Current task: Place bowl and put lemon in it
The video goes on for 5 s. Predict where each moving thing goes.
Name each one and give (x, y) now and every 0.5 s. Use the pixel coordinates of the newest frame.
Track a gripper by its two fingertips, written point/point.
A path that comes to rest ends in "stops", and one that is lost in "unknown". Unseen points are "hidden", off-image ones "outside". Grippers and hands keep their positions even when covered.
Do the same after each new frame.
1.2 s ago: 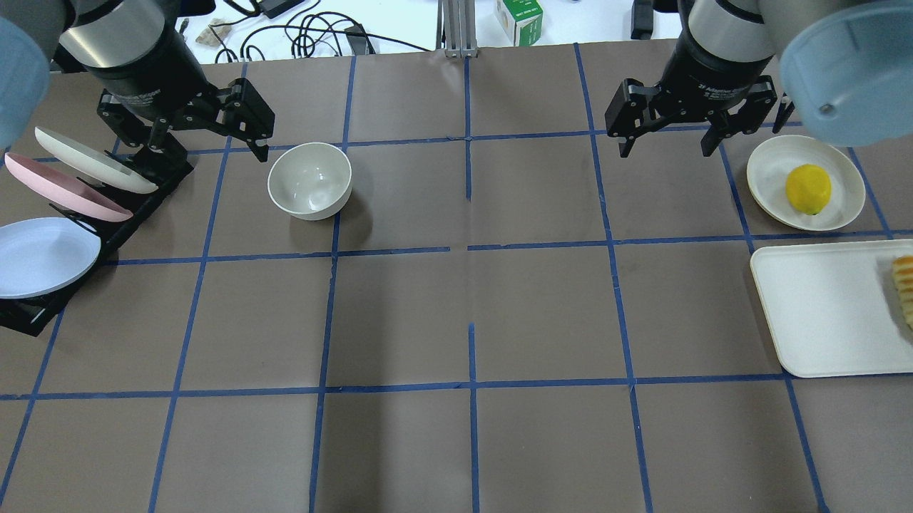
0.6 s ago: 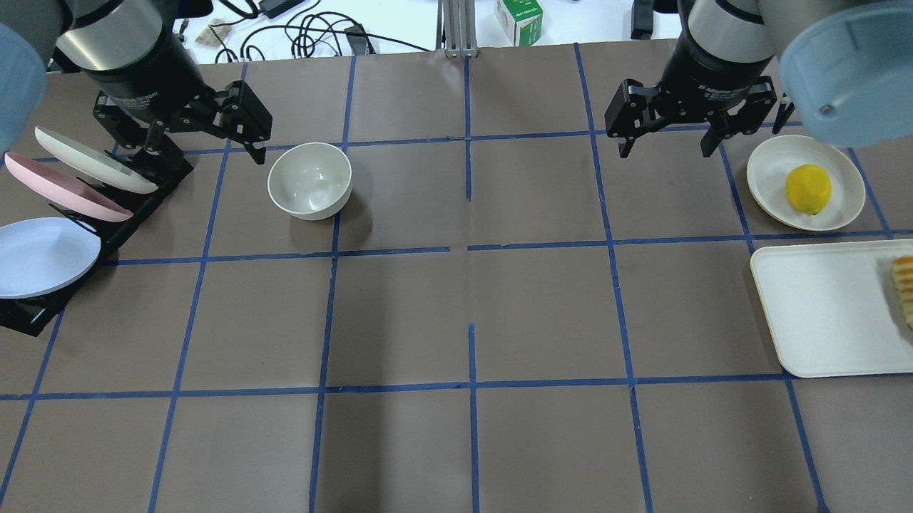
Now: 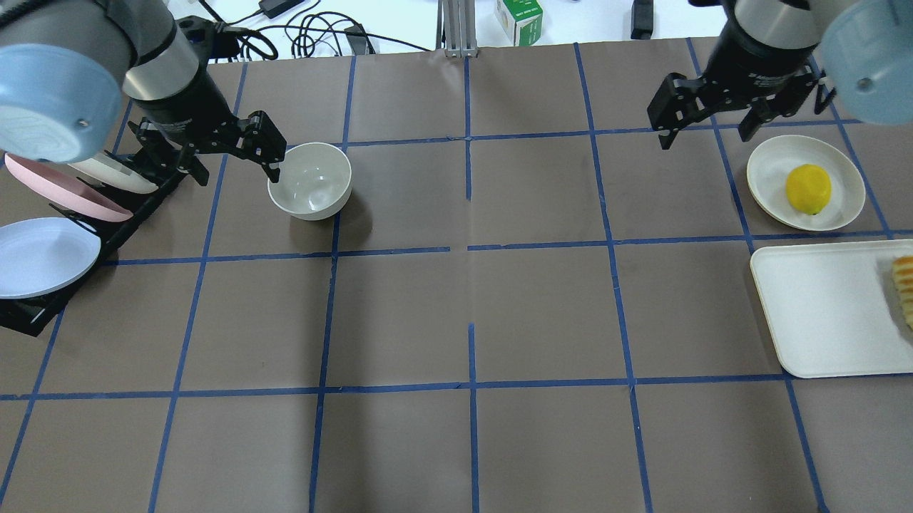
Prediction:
white bowl: (310, 181) (310, 181) (310, 181) (312, 180) (321, 174) (395, 191) (458, 215) (460, 223) stops
yellow lemon: (807, 188) (807, 188) (807, 188) (807, 188) (807, 188) (814, 177) (807, 153) (690, 146) (579, 166) (490, 199) (458, 221)
robot's left gripper: (209, 180)/(274, 177) (243, 163)/(292, 161) (261, 184)/(304, 182) (272, 191)/(289, 189) (289, 183)/(289, 183) (385, 197)/(385, 197) (424, 228)/(424, 228) (397, 206)/(420, 203) (309, 163)/(365, 158) (223, 160)/(288, 160) (212, 164)/(279, 164)
robot's right gripper: (668, 144)/(741, 137) (776, 146)/(840, 139) (820, 174)/(873, 166) (807, 190)/(854, 183) (792, 194)/(836, 188) (794, 193)/(823, 189) (778, 153)/(811, 147) (659, 150)/(695, 145) (529, 177)/(565, 175) (453, 204)/(488, 203) (441, 224)/(474, 223)

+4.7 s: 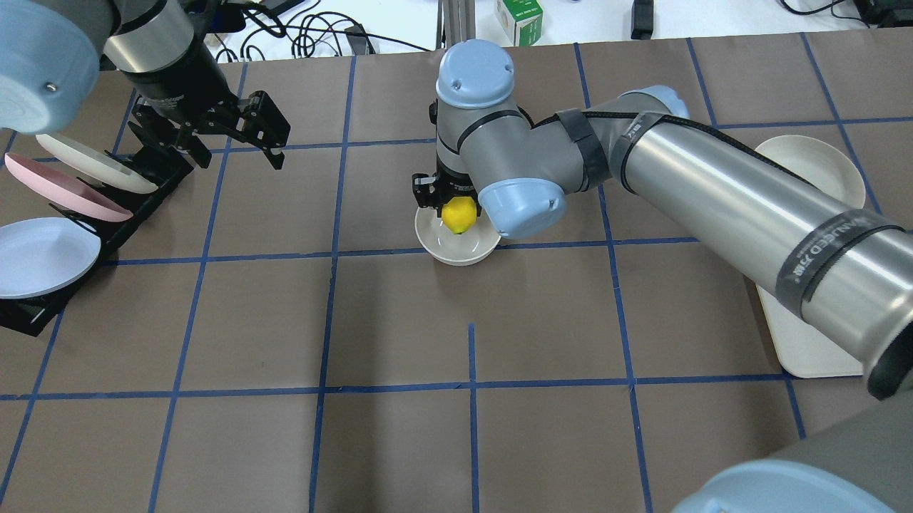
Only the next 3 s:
robot's left gripper: (213, 163)/(279, 163) (210, 162)/(277, 162) (205, 155)/(273, 155) (191, 167)/(261, 168) stops
robot's right gripper: (442, 212)/(476, 212) (442, 229)/(475, 227) (443, 208)/(495, 206) (518, 171)/(580, 173) (600, 171)/(677, 172) (607, 175)/(686, 176) (605, 176)/(685, 177)

